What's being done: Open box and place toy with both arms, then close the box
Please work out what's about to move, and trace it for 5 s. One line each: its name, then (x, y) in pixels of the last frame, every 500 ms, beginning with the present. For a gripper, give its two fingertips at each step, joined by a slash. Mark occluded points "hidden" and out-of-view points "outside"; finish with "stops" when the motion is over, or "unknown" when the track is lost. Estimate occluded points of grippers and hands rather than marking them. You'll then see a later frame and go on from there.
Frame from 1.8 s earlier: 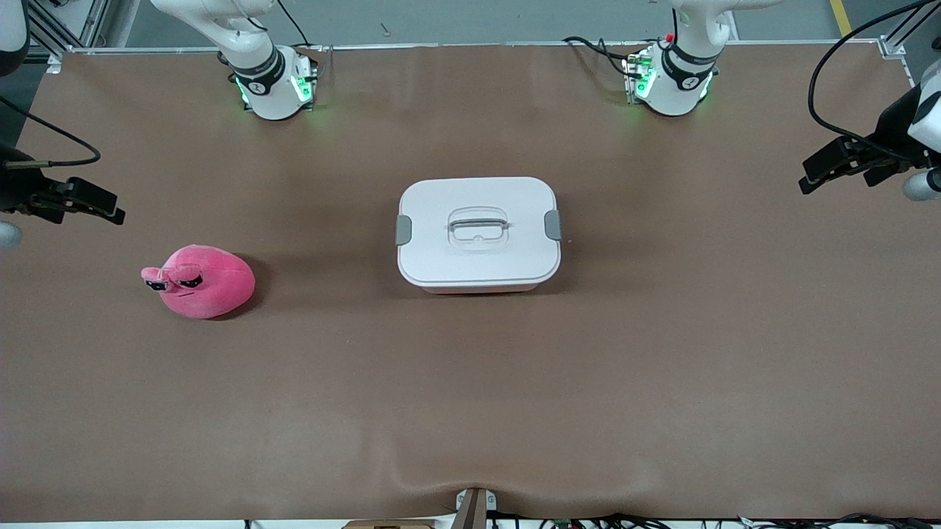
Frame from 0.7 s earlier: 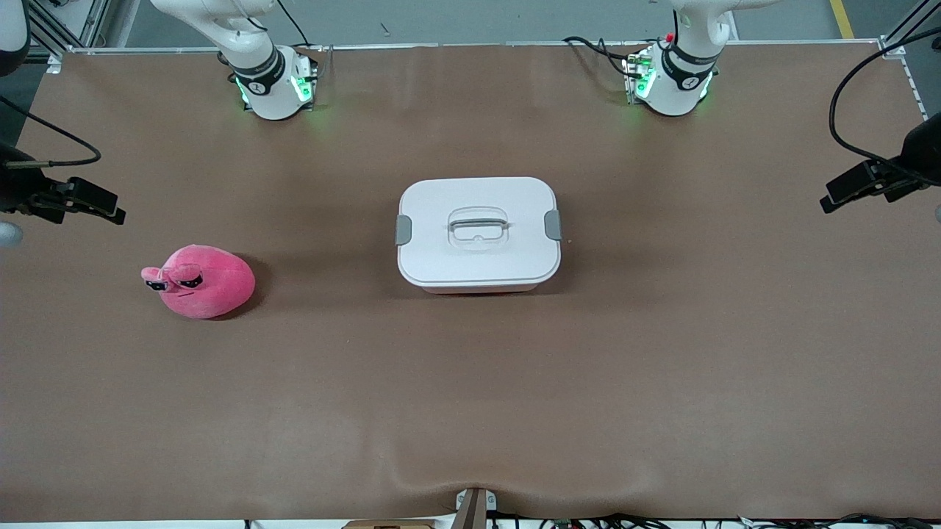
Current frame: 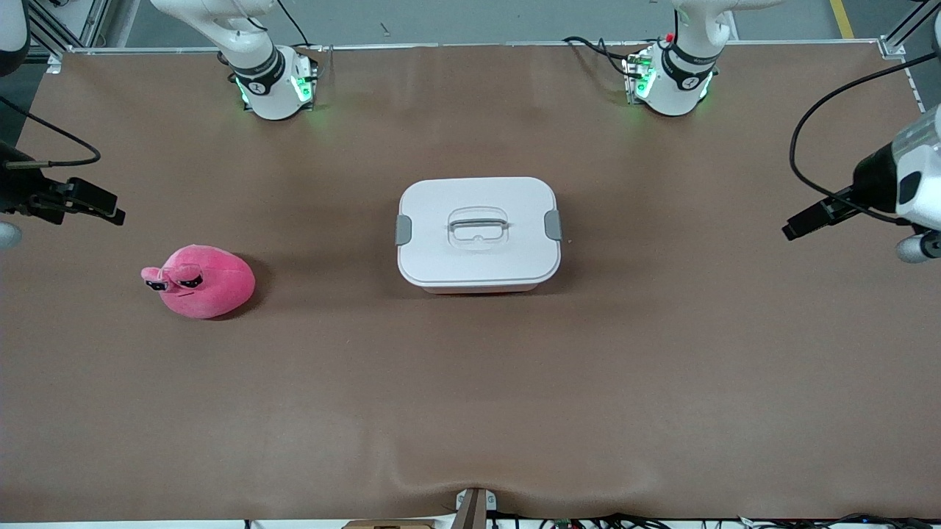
robot's left gripper: (787, 235)/(837, 213) (737, 248)/(780, 219) (686, 248)/(721, 212) (624, 243)/(652, 201) (568, 239)/(588, 194) (532, 234)/(545, 188) (504, 234)/(511, 189) (486, 235)/(488, 193) (482, 247)/(481, 206) (474, 245)/(473, 209) (475, 236)/(475, 220)
robot's right gripper: (64, 219)/(120, 220) (64, 219)/(120, 220) (64, 219)/(120, 220) (64, 219)/(120, 220) (64, 219)/(121, 220) (80, 228)/(135, 227) (114, 259)/(165, 251) (144, 285)/(191, 271) (161, 279)/(205, 266) (168, 278)/(211, 264) (173, 277)/(215, 263)

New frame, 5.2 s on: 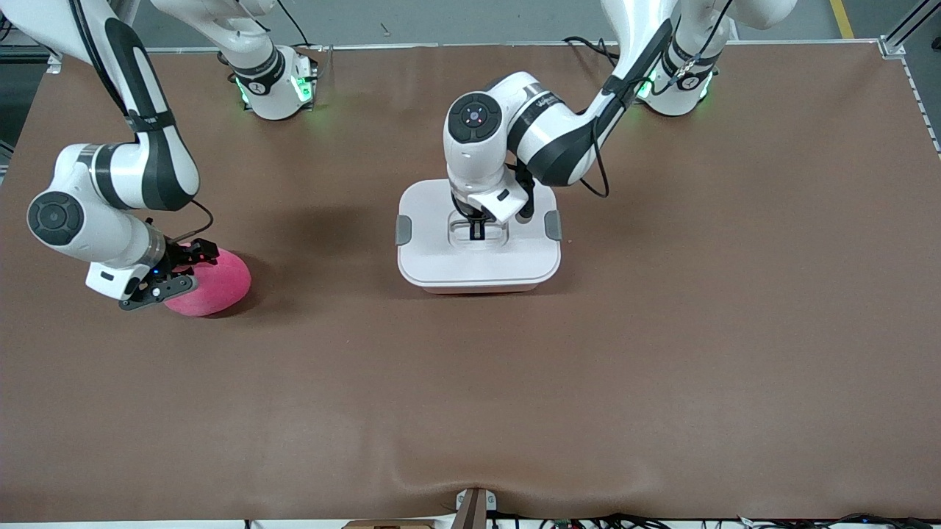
white box lid with handle: (478, 231) (478, 231) (478, 231) (479, 228) (483, 227) (518, 244) (553, 261) (595, 275) (637, 287) (670, 295) (685, 299)
pink plush toy: (203, 281) (206, 276) (207, 278) (209, 281) (211, 284) (215, 287) (219, 289) (280, 274) (320, 264) (346, 251) (379, 227)
robot's left gripper: (477, 233)/(476, 218) (481, 226)/(481, 221) (481, 225)/(481, 222) (481, 220)/(481, 217) (484, 219)/(484, 215) (513, 232)/(512, 228) (556, 255)/(556, 251) (603, 271)/(603, 268) (648, 283)/(649, 280) (690, 293)/(690, 289) (700, 296)/(700, 292)
robot's right gripper: (169, 275)/(211, 261) (180, 268)/(198, 261) (187, 268)/(194, 266) (188, 270)/(194, 268) (183, 274)/(190, 271) (178, 279)/(184, 276) (189, 274)/(195, 271) (271, 251)/(277, 246) (305, 239)/(309, 233) (346, 220)/(348, 214) (380, 195)/(380, 190)

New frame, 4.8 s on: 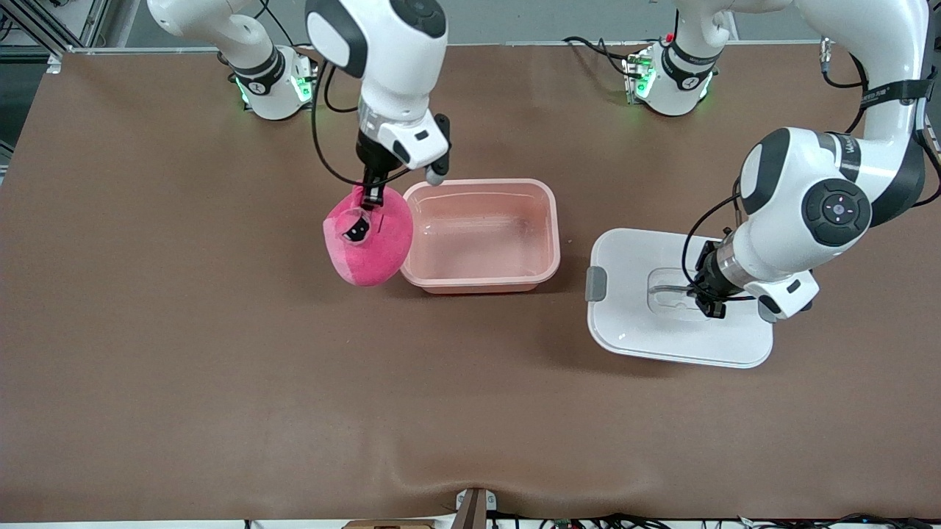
white box lid with handle: (679, 297) (694, 301) (692, 301) (691, 301) (691, 301) (691, 301) (675, 299) (640, 290) (608, 278) (576, 264) (547, 251)
pink plush toy: (368, 237) (394, 215) (398, 216) (402, 218) (450, 234) (481, 241) stops
robot's left gripper: (693, 295)/(693, 291) (707, 298)/(707, 294) (705, 298)/(704, 294) (704, 297)/(704, 294) (704, 298)/(703, 294) (703, 298)/(703, 295) (691, 296)/(691, 293) (651, 286)/(651, 282) (617, 274)/(617, 270) (584, 260)/(584, 256) (553, 242)/(553, 239)
robot's right gripper: (367, 207)/(368, 201) (396, 183)/(395, 177) (402, 190)/(400, 184) (415, 189)/(413, 184) (435, 192)/(426, 162) (420, 201)/(415, 164) (309, 252)/(328, 208) (177, 269)/(220, 225) (88, 245)/(147, 217) (65, 219)/(124, 203) (66, 214)/(125, 202)

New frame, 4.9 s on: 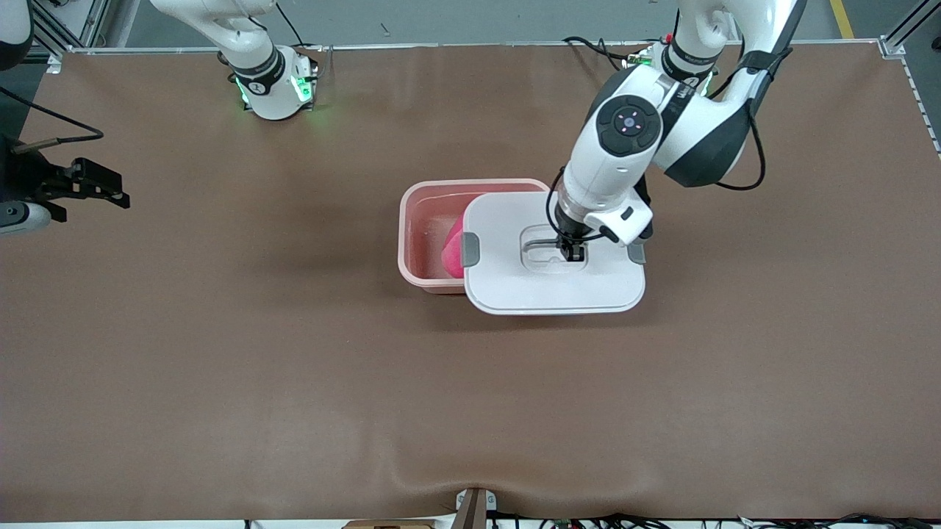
white box lid with handle: (553, 253) (530, 245) (507, 238) (488, 231) (482, 229) stops
robot's left gripper: (561, 246)/(561, 243) (533, 234)/(533, 231) (507, 228)/(506, 225) (492, 224)/(492, 221) (483, 219)/(483, 216) (482, 224)/(482, 221) (482, 225)/(482, 222) (480, 225)/(480, 222) (477, 230)/(476, 221) (480, 237)/(479, 200) (525, 258)/(532, 215)
robot's right gripper: (68, 216)/(126, 203) (58, 209)/(117, 198) (52, 184)/(111, 182) (53, 172)/(113, 169) (58, 171)/(117, 166) (27, 152)/(91, 148) (47, 177)/(108, 172) (44, 170)/(104, 167) (35, 165)/(93, 166) (62, 165)/(121, 164) (56, 164)/(115, 164)

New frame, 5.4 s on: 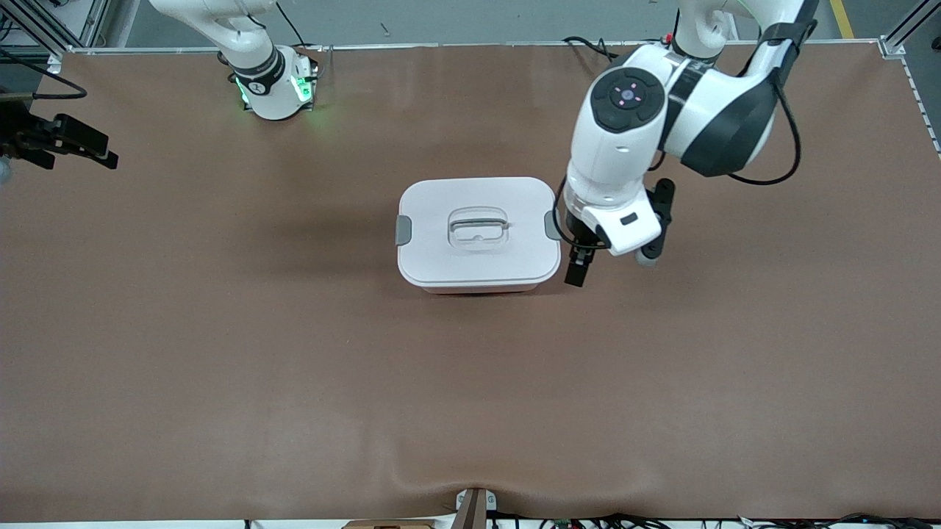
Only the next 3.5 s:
robot's left gripper: (575, 279)/(587, 234) (624, 297)/(644, 253) (674, 299)/(701, 257) (705, 278)/(746, 243) (770, 260)/(821, 238) (800, 220)/(858, 204) (816, 187)/(879, 177) (816, 169)/(880, 160)

